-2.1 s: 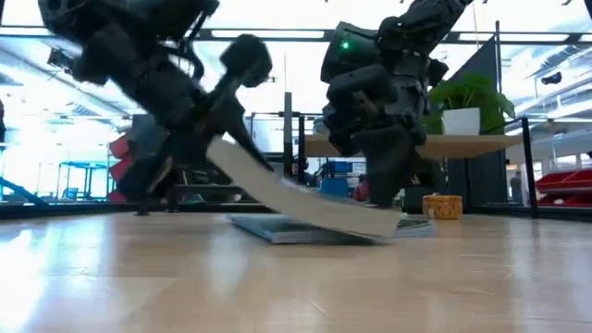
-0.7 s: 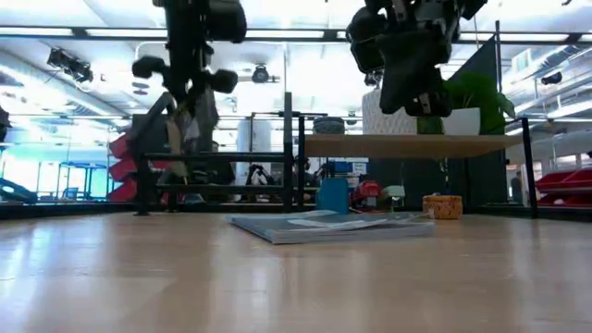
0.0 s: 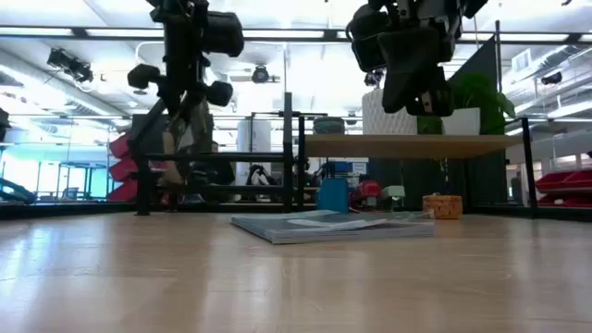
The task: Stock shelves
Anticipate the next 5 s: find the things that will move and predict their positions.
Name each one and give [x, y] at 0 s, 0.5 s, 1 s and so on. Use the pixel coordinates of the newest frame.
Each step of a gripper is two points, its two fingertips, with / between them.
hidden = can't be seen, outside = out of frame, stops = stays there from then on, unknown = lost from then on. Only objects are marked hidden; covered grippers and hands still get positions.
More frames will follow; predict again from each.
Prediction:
left gripper: [177, 122]/[184, 121] [177, 135]/[184, 135] [173, 137]/[186, 138] [181, 118]/[198, 118] [197, 86]/[214, 85] [214, 55]/[230, 51] [204, 57]/[217, 55] [194, 59]/[204, 58] [184, 61]/[191, 62] [176, 80]/[196, 82] [172, 97]/[198, 100]
right gripper: [386, 113]/[394, 113] [388, 113]/[397, 113] [388, 113]/[396, 113] [384, 112]/[393, 112] [379, 112]/[387, 112] [374, 111]/[382, 111] stops

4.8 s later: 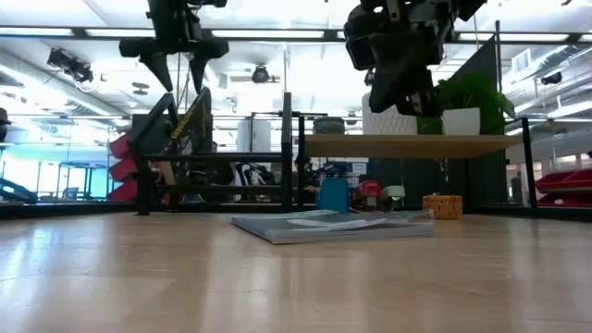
dark book with yellow lettering: [184, 146] [184, 146] [185, 145] [193, 138] [193, 143] [169, 144] stops
black book rack: [213, 161] [213, 161] [213, 161] [213, 161] [213, 161] [204, 161] [199, 161] stops
left gripper: [171, 92]/[199, 93] [172, 105]/[196, 110] [183, 110]/[192, 110] [192, 108]/[199, 108] [188, 112]/[196, 112] [163, 104]/[174, 107] [165, 102]/[183, 107] [182, 119]/[209, 120] [199, 136]/[235, 133] [215, 161]/[257, 152] [225, 217]/[261, 195]
right gripper: [373, 112]/[381, 112] [372, 113]/[380, 113] [374, 110]/[383, 110] [373, 111]/[381, 111] [375, 110]/[383, 110] [375, 110]/[383, 110] [372, 117]/[381, 117] [376, 143]/[384, 143] [379, 168]/[388, 168] [371, 184]/[381, 191] [319, 163]/[336, 201]

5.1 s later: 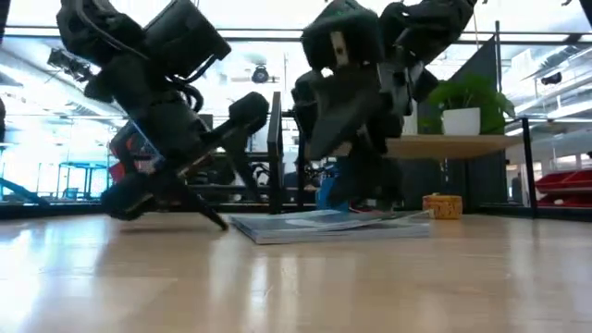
gray magazine: [325, 227] [327, 226] [315, 218] [276, 180] [234, 39] [230, 91] [252, 127] [253, 135] [259, 133] [266, 138] [272, 144]
left gripper: [227, 228]/[262, 203] [239, 228]/[277, 209] [241, 217]/[271, 199] [236, 162]/[251, 155] [222, 11]/[228, 12] [230, 72]/[235, 72] [252, 105]/[256, 105] [252, 109]/[256, 109] [259, 101]/[263, 101] [264, 110]/[269, 110] [269, 121]/[274, 121]
right gripper: [309, 159]/[327, 203] [378, 196]/[393, 195] [363, 221]/[386, 220] [387, 218]/[397, 218] [382, 174]/[391, 174] [390, 166]/[400, 166] [395, 167]/[404, 167] [401, 166]/[410, 166] [407, 165]/[416, 165] [425, 163]/[435, 163] [442, 161]/[452, 161]

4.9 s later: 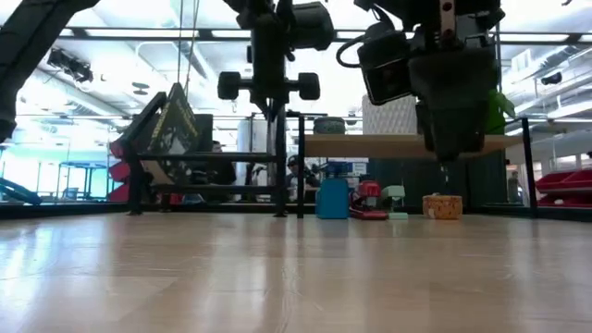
dark book with yellow lettering: [171, 142] [173, 142] [173, 142] [173, 142] [179, 141] [185, 139] stops
gray magazine: [272, 144] [273, 145] [276, 134] [276, 143] [278, 142] [282, 135] stops
black book rack: [205, 161] [207, 161] [207, 161] [207, 161] [214, 160] [222, 160] stops
left gripper: [268, 121]/[274, 121] [270, 123]/[275, 123] [275, 100]/[279, 100] [271, 120]/[276, 120] [271, 132]/[279, 132] [276, 109]/[293, 111] [264, 79]/[281, 82] [265, 25]/[286, 24] [266, 10]/[290, 6] [268, 20]/[292, 15] [270, 30]/[294, 25]
right gripper: [442, 161]/[452, 161] [441, 161]/[451, 161] [440, 161]/[450, 161] [446, 163]/[456, 163] [446, 163]/[456, 163] [434, 159]/[444, 159] [405, 150]/[416, 148] outside outside outside [379, 93]/[393, 93]

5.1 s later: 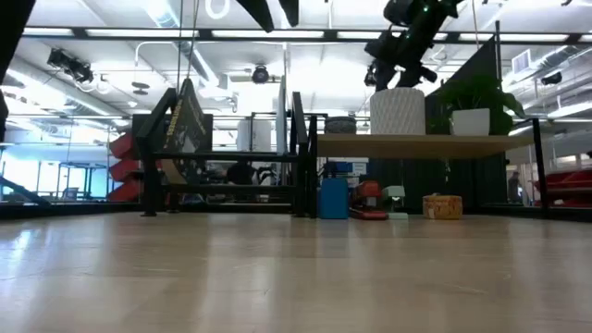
light gray pen: hidden hidden hidden hidden hidden hidden hidden hidden [412, 31] [449, 54] [533, 139]
left gripper: [270, 32]/[294, 27] [272, 32]/[296, 25] [273, 31]/[297, 25] [273, 31]/[297, 25] [274, 31]/[299, 24] [278, 30]/[302, 23] [278, 30]/[303, 23] [279, 29]/[304, 22] [281, 29]/[307, 21] [287, 27]/[313, 17] [295, 24]/[323, 12]
right gripper: [379, 93]/[393, 93] [381, 96]/[389, 96] [378, 86]/[389, 89] [390, 80]/[401, 85] [406, 85]/[419, 89] [403, 92]/[415, 95] [401, 94]/[411, 97] [404, 86]/[410, 87] [418, 29]/[424, 30] outside [529, 157]/[540, 153]

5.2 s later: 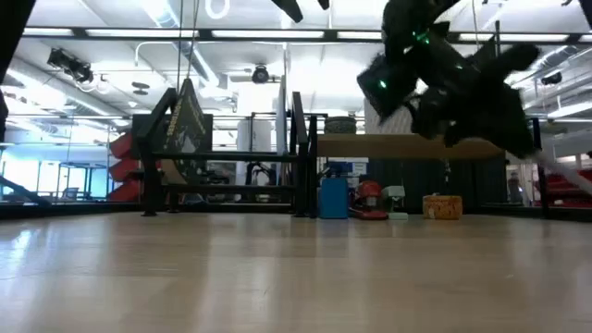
light gray pen: [566, 173] hidden [586, 226] stops
dark blue pen: hidden hidden [384, 106] [384, 106] [384, 106] [384, 106] [388, 70] [438, 83] [500, 111] [546, 173] [574, 212]
left gripper: [299, 22]/[327, 9] [298, 19]/[327, 6] [297, 11]/[326, 1] [298, 7]/[326, 0] [293, 7]/[326, 0] [289, 6]/[324, 0] [290, 6]/[324, 0] outside outside outside outside
right gripper: [529, 157]/[540, 153] [538, 156]/[556, 149] [457, 86]/[467, 82] [384, 27]/[395, 31] [369, 78]/[385, 81] [372, 91]/[381, 91] [384, 46]/[391, 47] [414, 60]/[423, 58] [448, 92]/[460, 86] [520, 164]/[532, 161] [557, 210]/[569, 208]

